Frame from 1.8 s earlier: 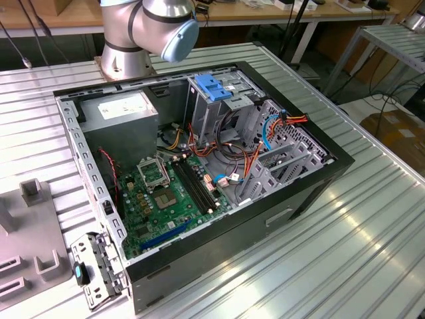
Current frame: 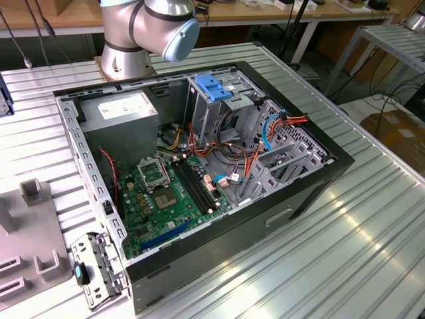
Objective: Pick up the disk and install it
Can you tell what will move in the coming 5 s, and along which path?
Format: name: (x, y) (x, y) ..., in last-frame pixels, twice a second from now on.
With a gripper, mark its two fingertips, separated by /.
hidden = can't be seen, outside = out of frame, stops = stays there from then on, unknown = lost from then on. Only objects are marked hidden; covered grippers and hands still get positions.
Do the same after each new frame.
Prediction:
hard disk in blue caddy: (4, 98) (6, 91) (8, 83) (10, 76) (13, 71) (15, 66) (18, 61) (21, 58) (25, 57) (28, 56) (31, 54)

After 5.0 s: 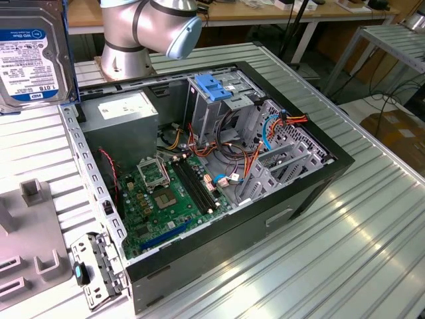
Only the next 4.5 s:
hard disk in blue caddy: (31, 54) (36, 54) (41, 53) (46, 52) (52, 51) (58, 50) (63, 50) (69, 49) (75, 48) (79, 48)
gripper: outside outside (0, 31)/(3, 44) (8, 31)/(11, 43) (14, 30)/(18, 43) (23, 30)/(26, 42) (30, 29)/(34, 41) (37, 28)/(42, 40) (43, 28)/(48, 40) (48, 28)/(52, 39)

